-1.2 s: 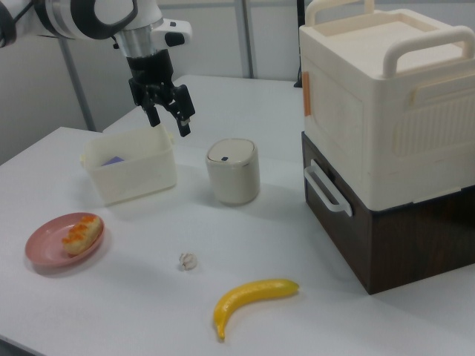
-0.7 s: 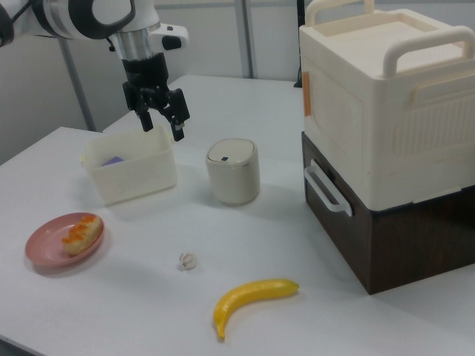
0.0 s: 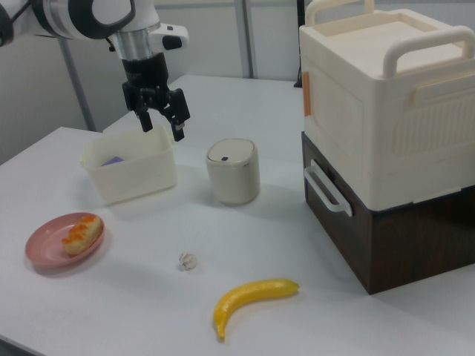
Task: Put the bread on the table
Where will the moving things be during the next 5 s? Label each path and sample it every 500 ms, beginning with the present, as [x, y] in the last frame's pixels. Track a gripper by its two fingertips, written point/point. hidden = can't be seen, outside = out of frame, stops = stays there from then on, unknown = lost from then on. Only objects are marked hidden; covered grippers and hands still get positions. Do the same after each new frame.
bread with orange topping: [82, 234] [82, 234] [82, 234] [82, 234] [82, 234] [82, 234] [80, 231] [77, 228] [126, 203] [136, 217] [106, 231]
pink plate: [65, 240] [65, 240] [65, 240] [65, 240] [65, 240] [65, 239] [66, 239] [68, 239] [68, 239] [68, 239] [52, 241]
gripper: [179, 140]/[150, 132] [152, 174]/[124, 168] [115, 214]/[95, 215] [82, 204]/[59, 206] [76, 221]/[52, 223] [90, 231]/[67, 233] [88, 237]/[81, 238] [78, 230]/[76, 230] [124, 201]/[121, 201] [138, 218]/[135, 218] [118, 237]/[115, 238]

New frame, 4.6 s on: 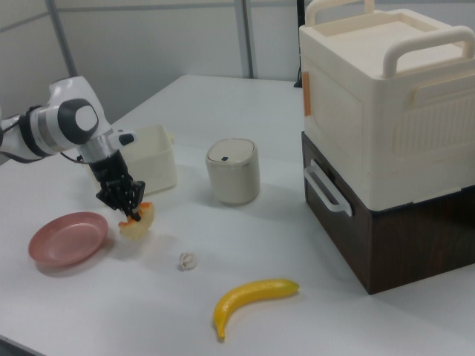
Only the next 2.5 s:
bread with orange topping: [137, 220] [102, 232] [99, 238] [127, 239] [130, 243] [129, 247]
pink plate: [68, 239] [49, 242] [39, 243] stops
gripper: [137, 222]/[134, 223] [112, 238]/[109, 238] [90, 238]/[87, 239] [133, 232]/[128, 234] [158, 196]/[134, 200] [175, 155]/[149, 151]

